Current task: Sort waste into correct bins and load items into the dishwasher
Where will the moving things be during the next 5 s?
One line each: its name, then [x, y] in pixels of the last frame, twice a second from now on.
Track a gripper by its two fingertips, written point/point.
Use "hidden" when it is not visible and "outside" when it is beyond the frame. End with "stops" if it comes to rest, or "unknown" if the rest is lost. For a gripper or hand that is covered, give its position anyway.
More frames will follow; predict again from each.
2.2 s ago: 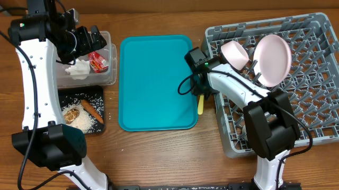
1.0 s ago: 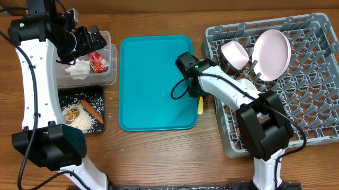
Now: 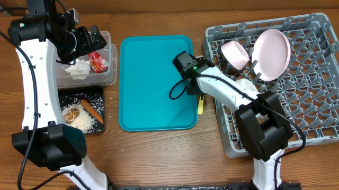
yellow plastic spoon: [202, 94] [202, 94] [202, 94] [201, 95] [200, 96] [204, 96] [216, 84] [229, 72] [230, 72] [219, 76] [219, 76]
robot's right gripper: [200, 87]/[210, 84] [201, 92]/[210, 89] [201, 93]/[207, 91] [201, 96]/[207, 94] [202, 97]/[203, 97] [204, 97]/[205, 96] [204, 81]/[205, 81] [234, 65]/[235, 65] [231, 72]/[232, 72] [222, 78]/[237, 73] [229, 65]/[262, 59]

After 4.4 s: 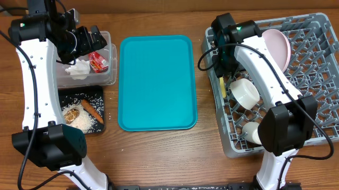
robot's left gripper: [83, 55]/[106, 44] [83, 55]/[106, 44] [83, 55]/[106, 44] [83, 55]/[106, 44] [83, 55]/[106, 44] [83, 55]/[106, 44] [83, 55]/[106, 44] [83, 55]/[106, 44] [83, 55]/[106, 44] [95, 50]/[121, 42] [119, 99]/[145, 96]
robot's right gripper: [223, 76]/[235, 72] [224, 68]/[255, 61] [240, 69]/[277, 63] [241, 43]/[280, 37] [262, 70]/[300, 66] [247, 100]/[276, 97] [243, 108]/[270, 105] stops

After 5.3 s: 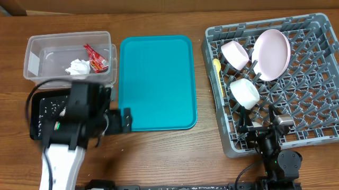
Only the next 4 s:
robot's left gripper: [103, 122]/[131, 120] [84, 115]/[116, 112] [84, 102]/[115, 103] [84, 109]/[114, 107] [88, 113]/[117, 111] stops

